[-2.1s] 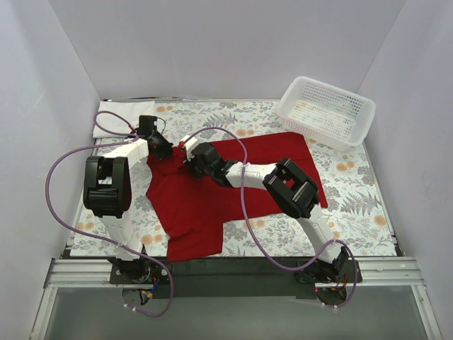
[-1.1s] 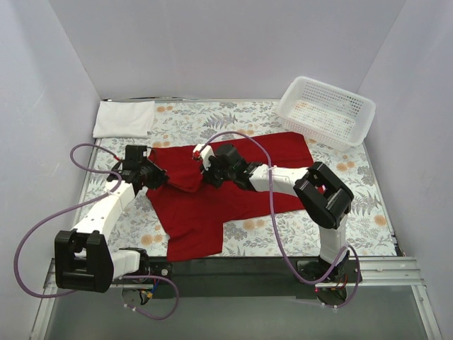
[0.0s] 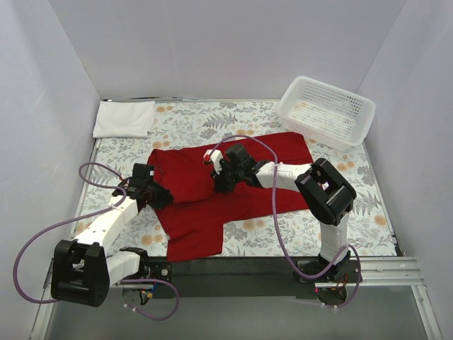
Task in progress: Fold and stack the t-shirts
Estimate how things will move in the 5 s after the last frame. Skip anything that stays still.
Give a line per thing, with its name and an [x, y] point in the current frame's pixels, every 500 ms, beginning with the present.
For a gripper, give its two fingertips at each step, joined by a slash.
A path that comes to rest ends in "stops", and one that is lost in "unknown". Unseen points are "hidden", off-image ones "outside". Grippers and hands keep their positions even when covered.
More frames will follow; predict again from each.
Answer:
robot's left gripper: [172, 200]/[173, 198] [152, 175]/[160, 165] [156, 162]/[161, 156] [150, 164]/[152, 163] [148, 164]/[151, 161] [142, 154]/[152, 144] [152, 175]/[163, 168] [155, 174]/[165, 167] [168, 149]/[173, 146] [163, 156]/[167, 153] [163, 156]/[166, 153]
robot's right gripper: [215, 189]/[216, 187] [251, 160]/[259, 156] [281, 153]/[289, 153] [292, 154]/[299, 156] [296, 159]/[303, 162] [291, 153]/[296, 154] [284, 154]/[290, 155] [299, 168]/[306, 170] [304, 160]/[308, 161] [310, 161]/[314, 164] [315, 162]/[319, 165]

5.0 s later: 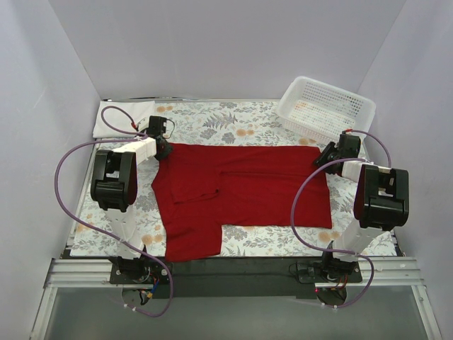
red t-shirt: [234, 193] [234, 193] [234, 193] [234, 193] [235, 194] [233, 194] [233, 194] [232, 193] [231, 188] [231, 184] [231, 184]
robot's left gripper: [163, 156]/[166, 153] [163, 156]/[166, 153] [162, 156]/[166, 153] [162, 156]/[166, 153] [162, 156]/[166, 153] [160, 157]/[168, 150] [156, 159]/[165, 151] [170, 164]/[177, 160] [169, 152]/[178, 147] [154, 161]/[167, 150] [151, 205]/[160, 198]
robot's right gripper: [315, 162]/[319, 165] [320, 164]/[325, 167] [318, 163]/[323, 166] [308, 163]/[313, 166] [317, 164]/[322, 167] [314, 161]/[321, 165] [293, 161]/[300, 162] [287, 165]/[294, 166] [285, 154]/[292, 154] [285, 154]/[293, 154] [287, 176]/[295, 176]

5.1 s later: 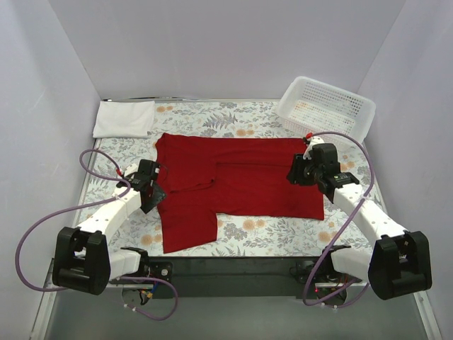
red t-shirt: [231, 184] [231, 184] [231, 184] [231, 184] [231, 184] [231, 184] [231, 184] [229, 179] [229, 172] [230, 165] [230, 164]
robot's left gripper: [152, 207]/[160, 200] [157, 213]/[163, 209] [160, 210]/[161, 209] [160, 210]/[161, 209] [160, 210]/[162, 208] [160, 210]/[162, 209] [159, 208]/[161, 207] [159, 190]/[161, 189] [158, 173]/[160, 172] [161, 159]/[162, 158] [162, 162]/[163, 161]
robot's right gripper: [287, 176]/[296, 176] [291, 179]/[299, 179] [297, 184]/[311, 186] [310, 206]/[324, 211] [316, 212]/[326, 219] [316, 214]/[323, 220] [319, 217]/[319, 217] [321, 193]/[321, 193] [318, 177]/[318, 177] [319, 168]/[319, 168] [319, 164]/[319, 164]

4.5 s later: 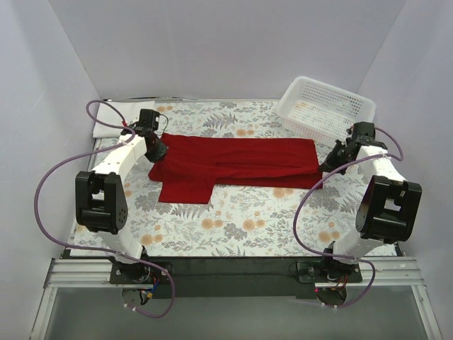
robot's left gripper: [161, 159]/[162, 158] [162, 162]/[163, 161] [161, 164]/[164, 162] [152, 171]/[167, 160] [165, 199]/[177, 193] [169, 195]/[171, 194] [183, 134]/[184, 134] [194, 132]/[195, 131] [191, 132]/[204, 130] [151, 156]/[166, 145] [153, 181]/[166, 170]
robot's right gripper: [319, 169]/[319, 169] [319, 164]/[319, 164] [315, 162]/[320, 166] [311, 158]/[322, 163] [298, 181]/[311, 185] [297, 189]/[310, 193] [296, 186]/[310, 190] [295, 190]/[308, 193] [293, 191]/[306, 194] [301, 179]/[312, 184] [308, 176]/[317, 182]

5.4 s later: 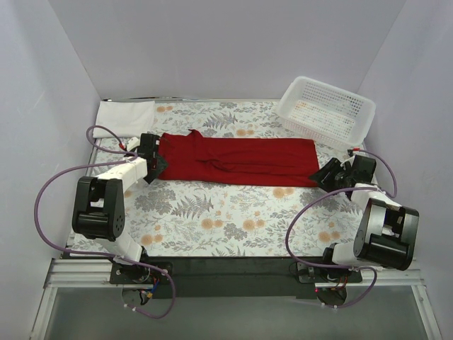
red t-shirt: [236, 160] [235, 163] [233, 180] [233, 186] stops
robot's left gripper: [153, 177]/[162, 169] [156, 175]/[158, 173] [149, 203]/[150, 202] [134, 203]/[146, 184] [152, 184]/[168, 171] stops
robot's right gripper: [310, 177]/[316, 183] [309, 177]/[313, 181] [316, 193]/[319, 198] [314, 191]/[321, 199] [303, 188]/[310, 197] [303, 186]/[310, 196] [304, 166]/[311, 175] [302, 168]/[311, 176] [293, 188]/[302, 197] [292, 181]/[300, 190] [292, 172]/[300, 181]

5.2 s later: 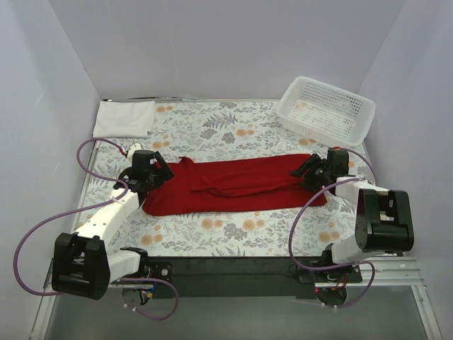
robot's left gripper: [153, 183]/[170, 172] [153, 183]/[170, 173] [152, 183]/[170, 172] [152, 183]/[169, 172] [151, 183]/[169, 172] [151, 184]/[168, 173] [153, 185]/[168, 175] [158, 197]/[166, 191] [155, 203]/[164, 196] [152, 206]/[164, 196] [151, 209]/[158, 199]
robot's right gripper: [291, 173]/[300, 183] [291, 160]/[300, 168] [296, 170]/[306, 177] [292, 179]/[301, 187] [292, 170]/[301, 178] [294, 169]/[302, 176] [267, 175]/[273, 175] [245, 202]/[245, 202] [237, 184]/[237, 184] [254, 173]/[255, 173] [302, 187]/[304, 189]

